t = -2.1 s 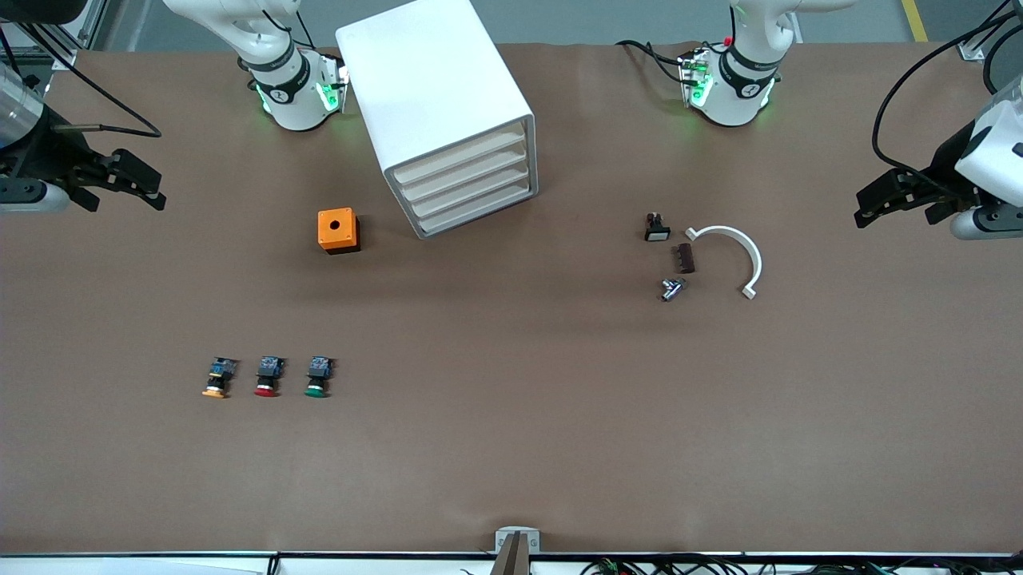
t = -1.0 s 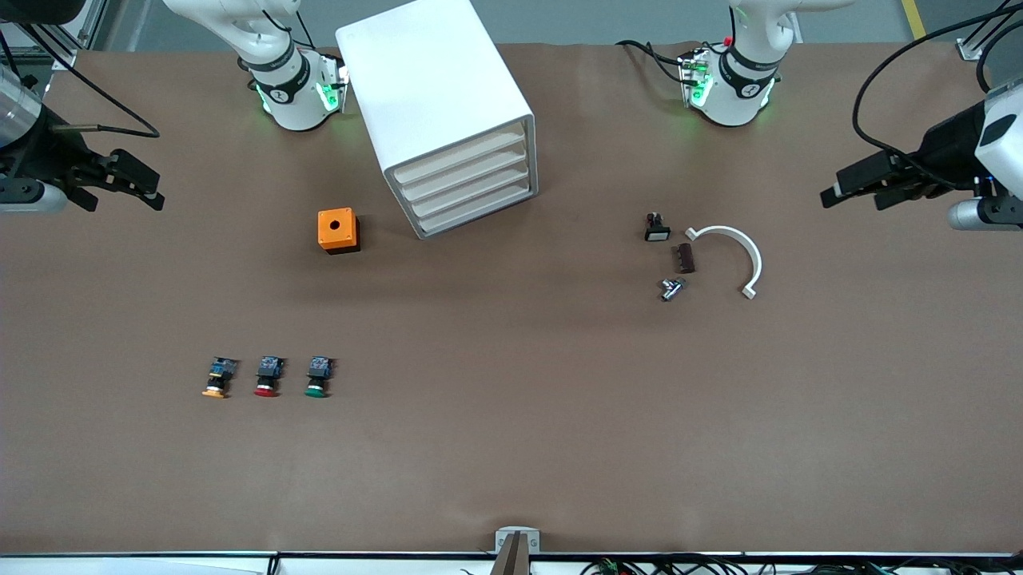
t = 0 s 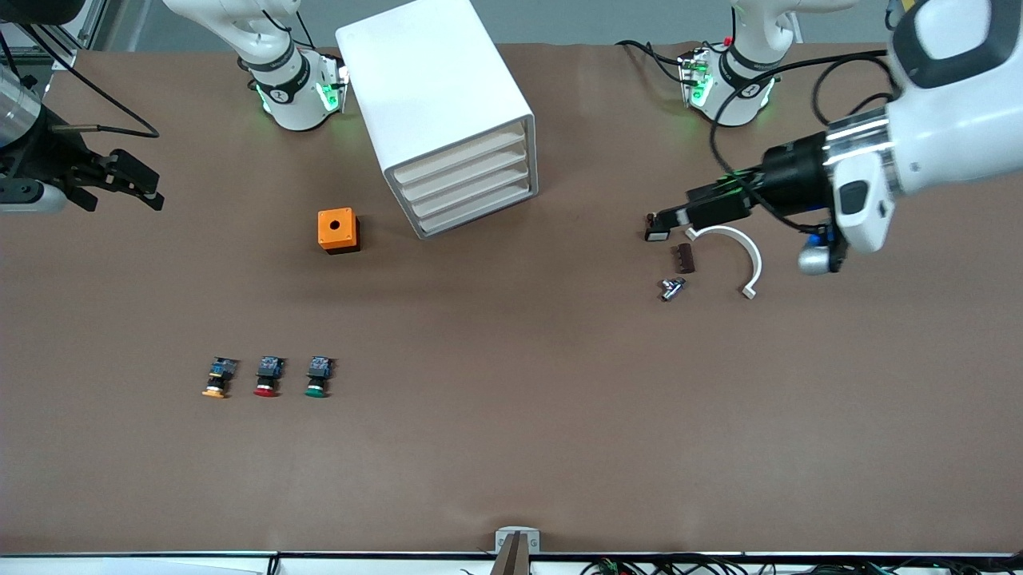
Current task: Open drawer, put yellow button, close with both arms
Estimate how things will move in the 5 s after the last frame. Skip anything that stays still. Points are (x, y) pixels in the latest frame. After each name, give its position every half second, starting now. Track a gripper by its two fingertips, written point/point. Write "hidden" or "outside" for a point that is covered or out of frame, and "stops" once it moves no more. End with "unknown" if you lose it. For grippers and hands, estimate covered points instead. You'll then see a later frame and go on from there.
robot's left gripper: (661, 221)/(687, 200) (592, 249)/(611, 208) (534, 241)/(556, 194) (515, 229)/(536, 181) (525, 213)/(535, 165) (530, 203)/(531, 167) (524, 187)/(524, 172) (514, 177)/(513, 163) (504, 163)/(503, 149) (495, 150)/(494, 136) (488, 138)/(488, 129)
robot's right gripper: (97, 206)/(159, 205) (97, 205)/(158, 205) (96, 205)/(158, 205) (96, 205)/(158, 205) (97, 205)/(158, 204) (97, 205)/(158, 204) (92, 195)/(154, 194) (94, 216)/(156, 216) (115, 256)/(173, 257) (147, 319)/(200, 320) (173, 346)/(217, 350)

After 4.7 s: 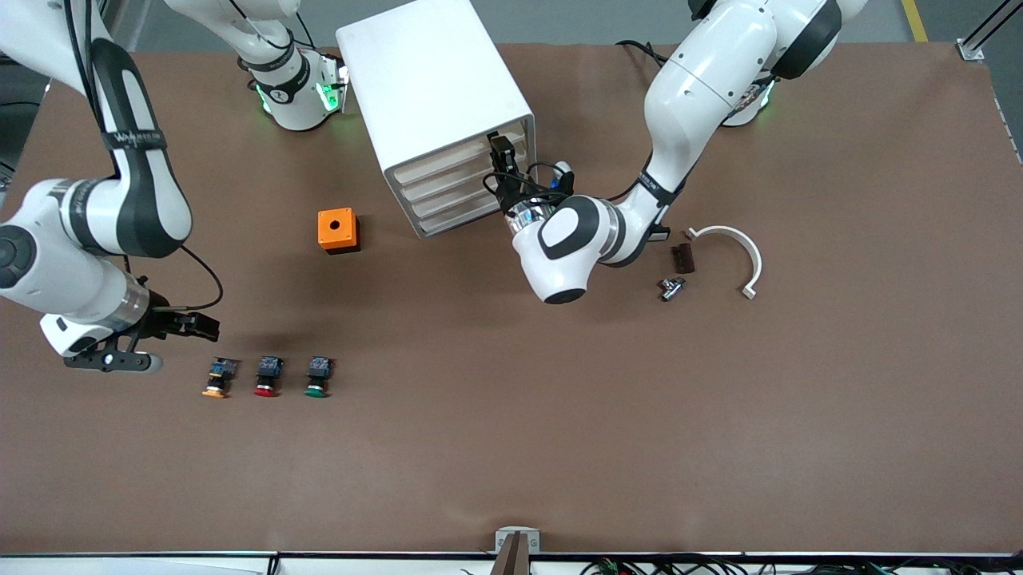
yellow push button: (219, 377) (219, 377) (220, 377) (221, 377) (219, 369) (280, 315) (358, 259) (438, 212) (477, 191) (488, 194) (502, 196)
white cabinet drawer: (436, 94) (436, 94) (440, 103) (447, 119) (463, 156) (469, 169) (473, 177) stops
robot's left gripper: (491, 144)/(490, 130) (488, 136)/(487, 130) (487, 136)/(487, 134) (499, 156)/(499, 153) (516, 189)/(516, 186) (526, 205)/(526, 201) (529, 217)/(528, 201) (530, 246)/(537, 210) (534, 272)/(556, 228) (555, 291)/(586, 250) (580, 309)/(616, 273)
robot's right gripper: (164, 334)/(212, 336) (186, 354)/(227, 359) (201, 365)/(236, 370) (216, 369)/(230, 371) (216, 358)/(230, 361) (258, 302)/(272, 310) (374, 241)/(386, 252) (450, 195)/(462, 207) (483, 179)/(494, 191) (493, 185)/(503, 197) (506, 186)/(515, 198)

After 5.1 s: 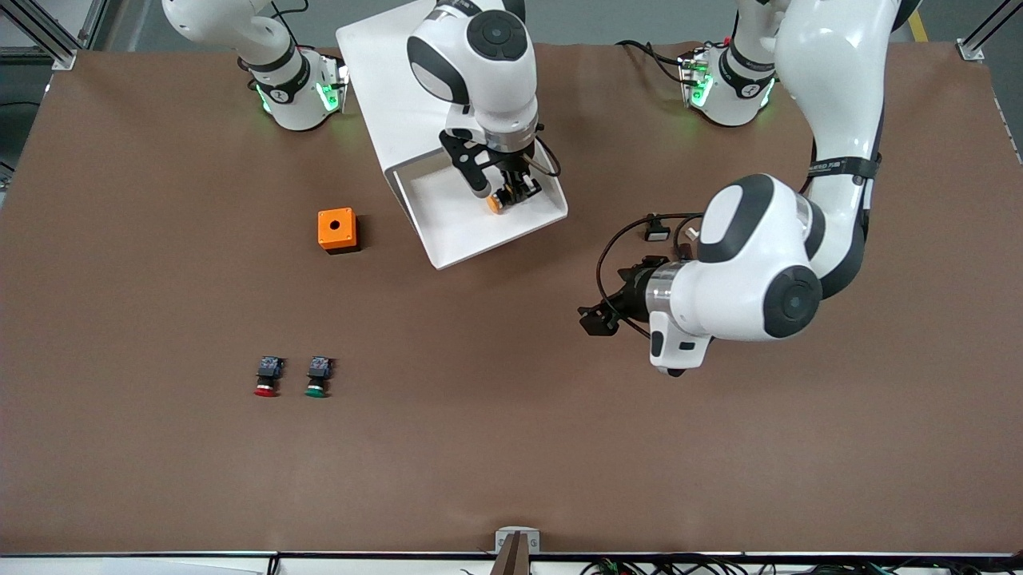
white cabinet drawer: (473, 177) (473, 177) (473, 177) (473, 177) (473, 177) (473, 177) (467, 168) (456, 145) (448, 124) (440, 108) (438, 103)
robot's left gripper: (583, 312)/(619, 276) (576, 323)/(618, 295) (574, 320)/(617, 293) (552, 301)/(596, 278) (518, 273)/(564, 255) (502, 257)/(548, 241) (490, 244)/(535, 231) (472, 222)/(517, 210) (458, 203)/(502, 191) (448, 186)/(492, 174) (443, 175)/(486, 163)
robot's right gripper: (511, 186)/(520, 198) (511, 177)/(531, 205) (434, 201)/(472, 234) (271, 238)/(324, 259) (148, 256)/(205, 261) (101, 257)/(160, 257) (101, 259)/(160, 258) (104, 259)/(164, 258) (113, 260)/(173, 257) (102, 262)/(164, 259) (81, 245)/(145, 243)

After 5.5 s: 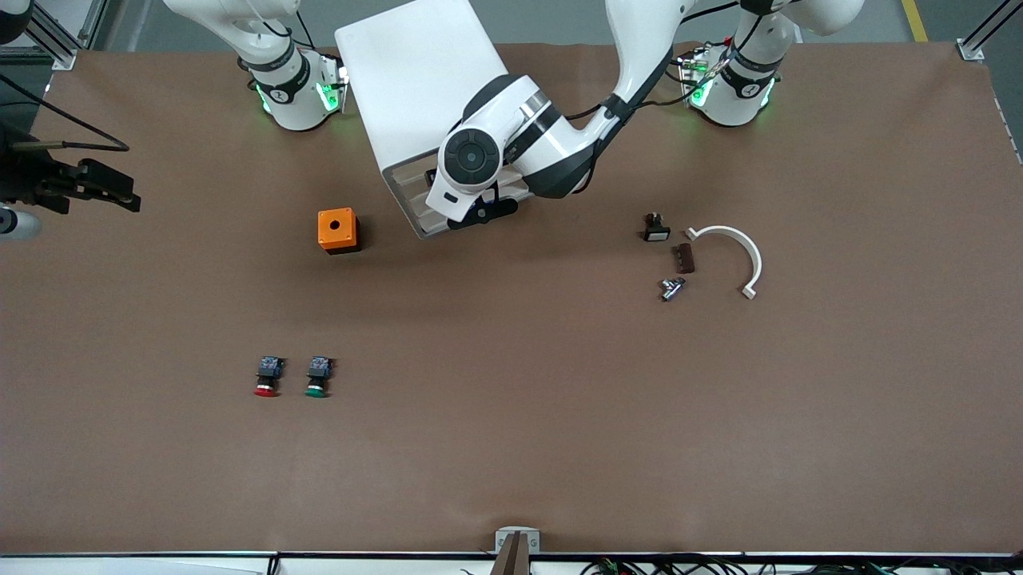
robot's left gripper: (444, 176)/(487, 163) (448, 190)/(492, 176) (478, 226)/(522, 205) (499, 245)/(543, 222) (533, 255)/(578, 233) (627, 237)/(679, 226) (745, 231)/(804, 224) (808, 220)/(868, 215) (836, 213)/(895, 207) (847, 220)/(907, 215) (877, 220)/(940, 213)
robot's right gripper: (71, 206)/(137, 205) (80, 196)/(145, 194) (74, 191)/(140, 189) (69, 188)/(136, 186) (65, 183)/(133, 180) stops

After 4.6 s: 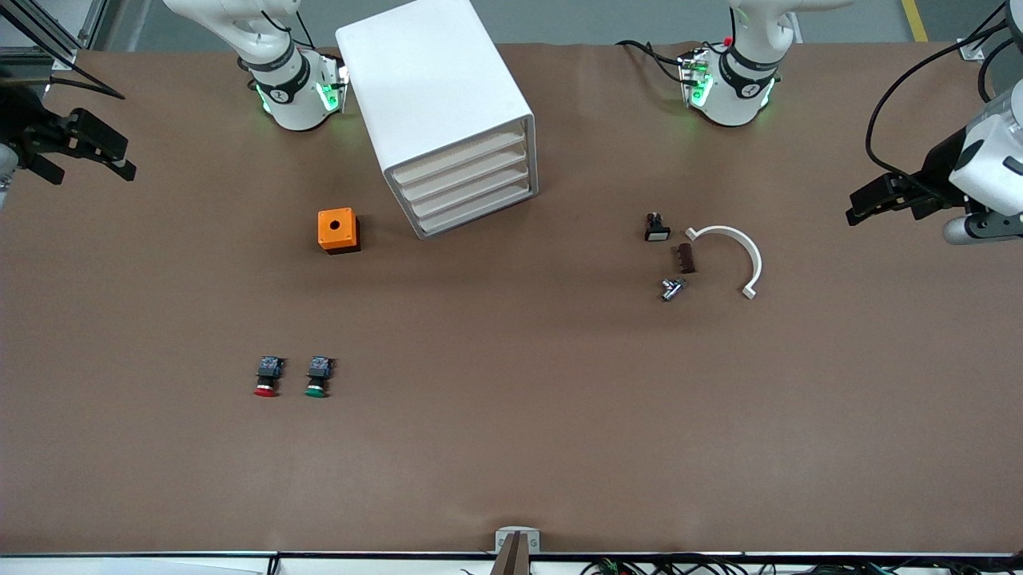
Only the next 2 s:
robot's left gripper: (851, 220)/(911, 215) (883, 221)/(947, 214) (891, 223)/(956, 216) stops

